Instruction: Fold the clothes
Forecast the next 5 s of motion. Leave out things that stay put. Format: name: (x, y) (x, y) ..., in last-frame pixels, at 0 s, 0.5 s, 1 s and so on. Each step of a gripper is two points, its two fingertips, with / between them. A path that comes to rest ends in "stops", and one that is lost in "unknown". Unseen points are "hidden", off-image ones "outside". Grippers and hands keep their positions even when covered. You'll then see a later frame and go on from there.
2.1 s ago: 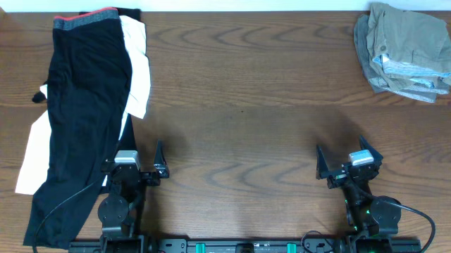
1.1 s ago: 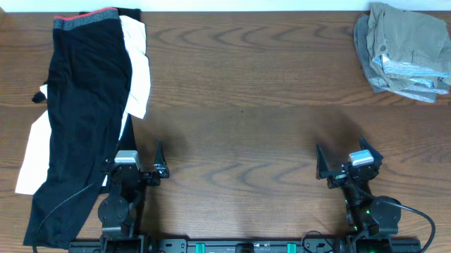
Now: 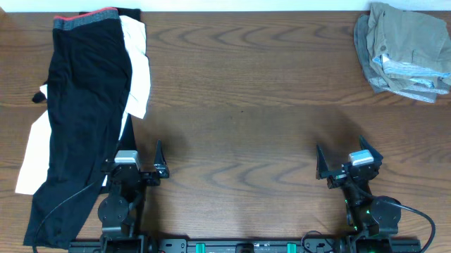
robot's left gripper: (122, 140)/(159, 142) (122, 140)/(159, 142) (122, 140)/(159, 142) (107, 124)/(150, 126) (107, 92)/(149, 93) (126, 84)/(163, 83) (134, 88)/(169, 85) (85, 64)/(122, 54) (70, 81)/(99, 68) (48, 89)/(75, 74) (36, 108)/(58, 93)
robot's right gripper: (319, 145)/(358, 136) (319, 144)/(359, 135) (320, 142)/(361, 131) (328, 125)/(373, 113) (317, 79)/(357, 64) (307, 64)/(341, 53) (307, 66)/(339, 57) (297, 60)/(331, 50) (293, 74)/(324, 66) (293, 81)/(324, 73) (293, 88)/(323, 81)

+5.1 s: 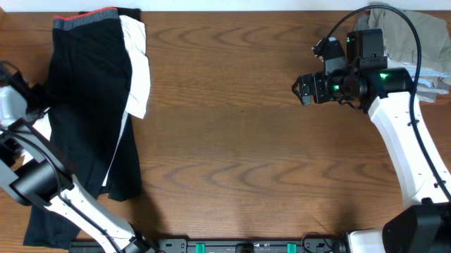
black leggings with red and grey waistband: (83, 118) (83, 118) (84, 117) (84, 116) (117, 105) (159, 113) (200, 110) (233, 105) (240, 104) stops
robot's left gripper: (35, 111)/(56, 96) (46, 108)/(57, 100) (55, 102)/(55, 101) (71, 61)/(72, 61) (179, 41)/(179, 41) (268, 69)/(268, 69) (305, 52)/(306, 52) (298, 18)/(329, 25) (224, 47)/(256, 56) (230, 72)/(245, 77) (234, 82)/(247, 90)
robot's right gripper: (293, 88)/(323, 81) (293, 88)/(323, 81) (293, 87)/(323, 80) (294, 85)/(323, 78) (298, 80)/(326, 75) (329, 71)/(358, 73) (354, 69)/(384, 76) (361, 70)/(389, 79) (356, 71)/(383, 79) (345, 71)/(372, 78) (345, 71)/(372, 78)

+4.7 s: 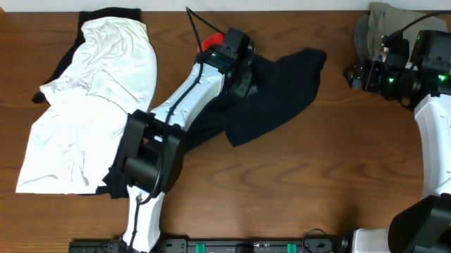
black leggings with red and grey waistband: (241, 104) (241, 104) (241, 104) (243, 100) (246, 97) stops
robot's left gripper: (233, 81)/(247, 87) (235, 81)/(248, 89) (254, 90)/(260, 96) (254, 73)/(255, 74) (294, 8)/(294, 9) (281, 26)/(306, 44) (238, 35)/(270, 51) (209, 102)/(240, 111) (215, 127)/(237, 124) (225, 135)/(245, 132) (233, 141)/(234, 141)
robot's right gripper: (345, 71)/(372, 78) (345, 71)/(372, 78) (345, 71)/(372, 78) (345, 72)/(372, 78) (345, 72)/(372, 78) (343, 74)/(369, 80) (334, 69)/(361, 71) (327, 69)/(354, 71) stops

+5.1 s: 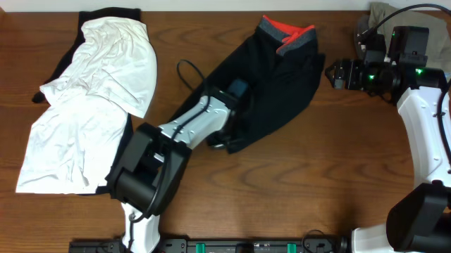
black leggings with red and grey waistband: (247, 96) (241, 103) (240, 106) (240, 108) (240, 110) (240, 111) (240, 111) (241, 112) (246, 113) (251, 114) (252, 115)
robot's left gripper: (225, 148)/(226, 148) (189, 178)/(189, 177) (176, 210)/(177, 210) (166, 211)/(183, 206) (163, 190)/(195, 180) (152, 153)/(186, 144) (154, 147)/(187, 139) (155, 143)/(188, 135) (155, 141)/(189, 133) (156, 141)/(189, 134) (156, 120)/(192, 116)
robot's right gripper: (326, 71)/(354, 73) (327, 70)/(355, 71) (323, 66)/(351, 67) (297, 64)/(322, 62) (289, 60)/(314, 57) (283, 67)/(305, 65) (288, 71)/(301, 69) (305, 73)/(306, 72) (351, 83)/(354, 83) (354, 85)/(372, 89) (298, 36)/(318, 32)

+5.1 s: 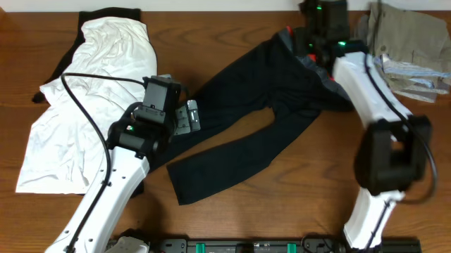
black leggings with red and grey waistband: (252, 115) (252, 115) (252, 115) (263, 109) (269, 107) (270, 107) (270, 106) (272, 103) (272, 98) stops
robot's left gripper: (157, 115)/(192, 111) (156, 115)/(192, 112) (155, 115)/(191, 112) (161, 121)/(195, 118) (172, 111)/(204, 111) (173, 109)/(180, 109) (179, 119)/(179, 119) (186, 95)/(187, 95) (170, 71)/(171, 71) (163, 83)/(164, 83) (130, 93)/(147, 92)
robot's right gripper: (291, 36)/(310, 32) (280, 55)/(284, 54) (282, 55)/(285, 54) (325, 39)/(330, 39) (332, 24)/(346, 24) (308, 23)/(324, 22) (301, 28)/(316, 26) (301, 30)/(316, 29) (298, 30)/(314, 29) stops

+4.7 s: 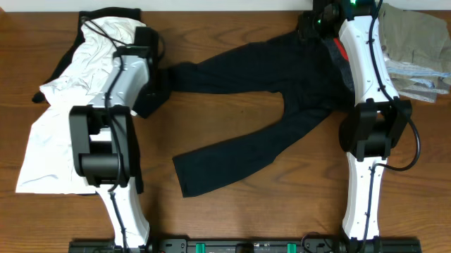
black leggings with red and grey waistband: (272, 97) (272, 97) (272, 97) (272, 98) (271, 97) (270, 100) (266, 104) (264, 105) stops
robot's left gripper: (148, 90)/(160, 89) (127, 93)/(145, 93) (138, 97)/(142, 97) (140, 107)/(141, 107) (135, 99)/(136, 99) (137, 125)/(137, 125) (130, 143)/(138, 142) (129, 132)/(143, 130) (115, 127)/(128, 123) (119, 133)/(130, 128) (122, 129)/(123, 128)

